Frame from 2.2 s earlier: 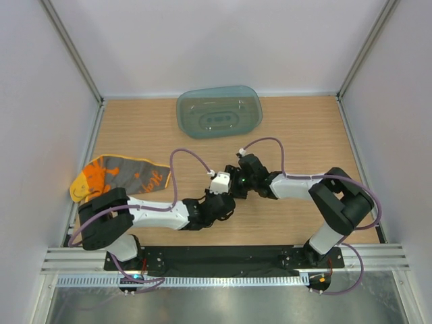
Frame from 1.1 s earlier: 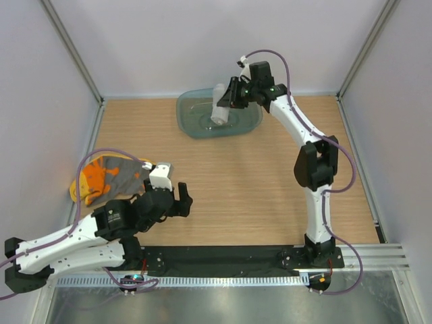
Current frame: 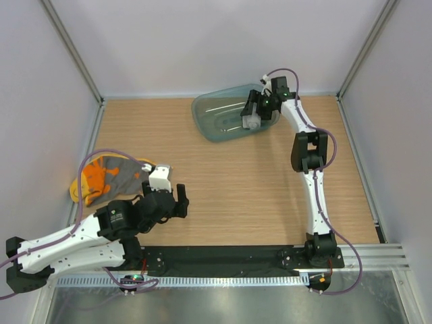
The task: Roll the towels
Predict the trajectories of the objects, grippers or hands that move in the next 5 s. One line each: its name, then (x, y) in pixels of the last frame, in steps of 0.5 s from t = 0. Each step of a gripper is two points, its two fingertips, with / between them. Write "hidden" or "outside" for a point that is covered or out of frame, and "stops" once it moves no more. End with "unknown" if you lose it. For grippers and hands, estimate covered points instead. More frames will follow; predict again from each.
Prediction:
orange and grey giraffe towel: (118, 178) (118, 178) (118, 178) (118, 178) (118, 178) (127, 180) (169, 188) (178, 189) (179, 189) (181, 188) (185, 188)
robot's left gripper: (167, 198)/(188, 200) (166, 198)/(187, 200) (158, 194)/(180, 192) (152, 182)/(171, 176) (162, 179)/(175, 175) (176, 178)/(176, 178) (240, 189)/(254, 186) (166, 159)/(182, 151) (138, 171)/(151, 159) (132, 168)/(142, 156) (133, 162)/(143, 152)
robot's right gripper: (241, 115)/(254, 118) (246, 94)/(262, 97) (259, 98)/(278, 102) (244, 150)/(263, 152) (244, 161)/(263, 162) (249, 163)/(269, 164) (270, 164)/(293, 168) (245, 185)/(261, 190) (233, 181)/(243, 184) (239, 184)/(240, 184) (249, 186)/(250, 186)

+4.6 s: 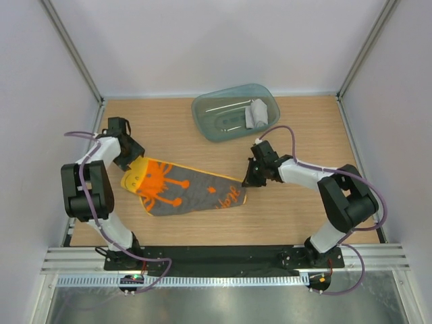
orange and grey giraffe towel: (181, 188) (186, 188) (188, 187) (193, 188) (202, 183) (232, 191) (258, 205) (271, 213) stops
robot's left gripper: (131, 168)/(142, 157) (137, 160)/(146, 151) (148, 152)/(148, 152) (152, 164)/(152, 164) (151, 158)/(151, 158) (141, 177)/(141, 176) (145, 187)/(145, 187) (175, 192)/(181, 190) (211, 202)/(223, 202) (215, 205)/(226, 206) (213, 200)/(228, 203)
robot's right gripper: (244, 185)/(244, 185) (249, 187)/(250, 187) (251, 189)/(251, 189) (253, 185)/(253, 185) (265, 166)/(265, 166) (294, 170)/(295, 170) (303, 172)/(303, 172) (296, 178)/(296, 178) stops

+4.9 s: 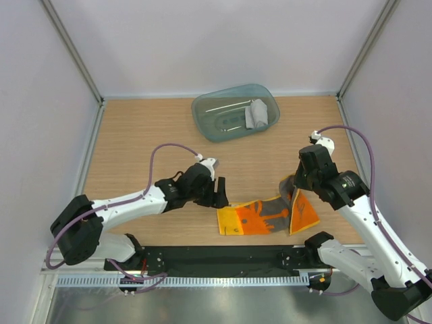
orange and grey giraffe towel: (271, 213) (271, 213) (270, 212) (260, 206) (244, 206) (233, 211) (222, 193) (221, 188) stops
robot's left gripper: (213, 200)/(228, 203) (213, 207)/(226, 209) (222, 209)/(222, 209) (208, 194)/(208, 194) (164, 198)/(165, 198) (164, 189)/(165, 188) (163, 164)/(164, 163) (146, 163)/(164, 158) (147, 200)/(162, 192) (154, 221)/(164, 213) (158, 213)/(161, 211)
robot's right gripper: (297, 177)/(297, 178) (295, 178)/(295, 178) (294, 178)/(294, 178) (293, 176)/(294, 176) (322, 185)/(322, 185) (281, 176)/(282, 176) (276, 166)/(276, 166) (269, 149)/(286, 157) (279, 155)/(297, 164) (278, 160)/(296, 168) (279, 161)/(298, 170)

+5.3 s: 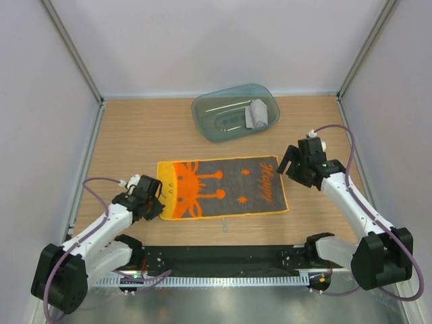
orange and grey giraffe towel: (221, 188) (221, 188) (221, 188) (222, 190) (222, 189) (221, 183) (220, 178) stops
robot's left gripper: (160, 211)/(160, 211) (159, 210)/(159, 210) (159, 210)/(159, 210) (159, 209)/(159, 208) (160, 199)/(160, 199) (158, 183)/(158, 183) (160, 173)/(160, 173) (157, 176)/(162, 172) (142, 172)/(155, 163) (145, 184)/(158, 174) (150, 179)/(161, 169)
robot's right gripper: (279, 171)/(296, 179) (281, 200)/(295, 209) (280, 206)/(287, 210) (284, 207)/(285, 207) (286, 197)/(287, 198) (280, 178)/(281, 178) (277, 166)/(278, 167) (273, 164)/(282, 170) (276, 153)/(289, 161) (276, 161)/(290, 169) (273, 162)/(287, 170)

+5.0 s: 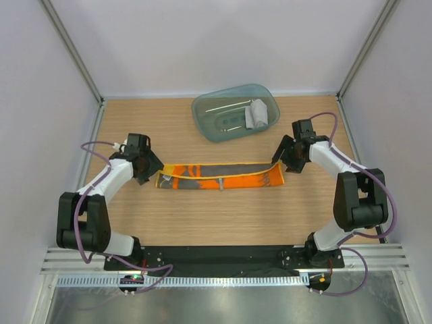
robot's left gripper: (150, 179)/(161, 169) (158, 173)/(160, 172) (159, 171)/(159, 171) (152, 171)/(153, 171) (153, 194)/(154, 194) (155, 186)/(155, 186) (156, 175)/(156, 175) (155, 169)/(155, 169) (156, 168)/(157, 168) (154, 164)/(154, 164) (154, 161)/(154, 161)
robot's right gripper: (273, 162)/(287, 170) (273, 160)/(285, 167) (277, 166)/(277, 166) (285, 165)/(285, 165) (288, 196)/(288, 196) (283, 186)/(283, 186) (278, 172)/(278, 172) (276, 166)/(276, 166) (275, 165)/(275, 165) (275, 160)/(275, 160) (275, 156)/(275, 156)

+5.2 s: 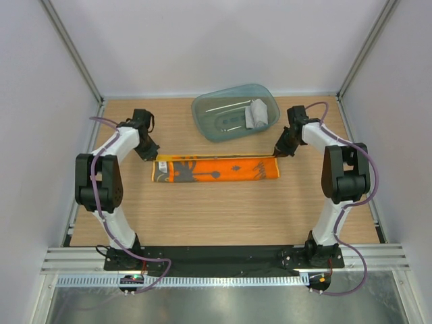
robot's left gripper: (154, 160)/(154, 160) (146, 164)/(156, 156) (139, 152)/(148, 145) (190, 169)/(193, 167) (205, 174)/(207, 173) (202, 181)/(204, 180) (193, 179)/(195, 178) (188, 179)/(189, 178) (183, 180)/(186, 178) (166, 164)/(176, 158) (143, 174)/(158, 168)
robot's right gripper: (275, 156)/(276, 156) (270, 151)/(283, 160) (265, 143)/(266, 143) (213, 167)/(213, 167) (214, 176)/(214, 176) (216, 179)/(216, 179) (236, 178)/(236, 178) (269, 181)/(269, 181) (288, 182)/(289, 184) (273, 184)/(282, 194) (270, 176)/(276, 184)

